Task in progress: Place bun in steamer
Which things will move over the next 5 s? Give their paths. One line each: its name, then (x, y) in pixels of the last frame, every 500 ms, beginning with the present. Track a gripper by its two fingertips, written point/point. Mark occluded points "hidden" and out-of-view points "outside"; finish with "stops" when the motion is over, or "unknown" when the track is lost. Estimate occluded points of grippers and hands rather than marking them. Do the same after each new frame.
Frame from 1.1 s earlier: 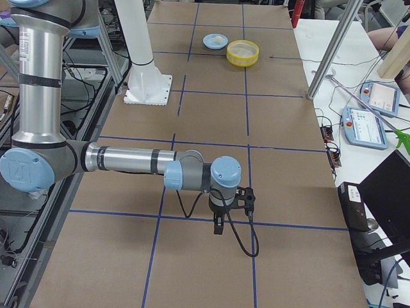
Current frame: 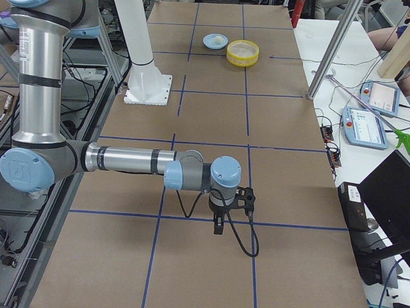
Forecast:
white bun: (218, 40) (218, 40) (218, 40) (218, 40) (218, 40) (218, 40) (218, 40) (218, 40) (221, 37) (226, 31) (231, 34)
right gripper: outside outside outside outside (222, 36)/(222, 32) (221, 38)/(221, 34) (219, 41)/(220, 37) (218, 42)/(218, 38) (221, 39)/(221, 36) (227, 32)/(227, 29) (232, 36)/(231, 33)

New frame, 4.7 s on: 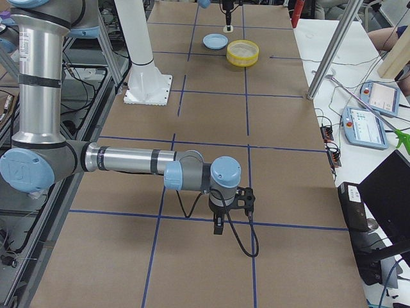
white bun: (228, 29) (232, 37) (236, 45) (239, 51) stops
right gripper: (229, 30)/(229, 27) (233, 39)/(233, 35) (237, 47)/(236, 43) (241, 52)/(241, 48) (247, 42)/(246, 37) outside outside outside outside outside outside

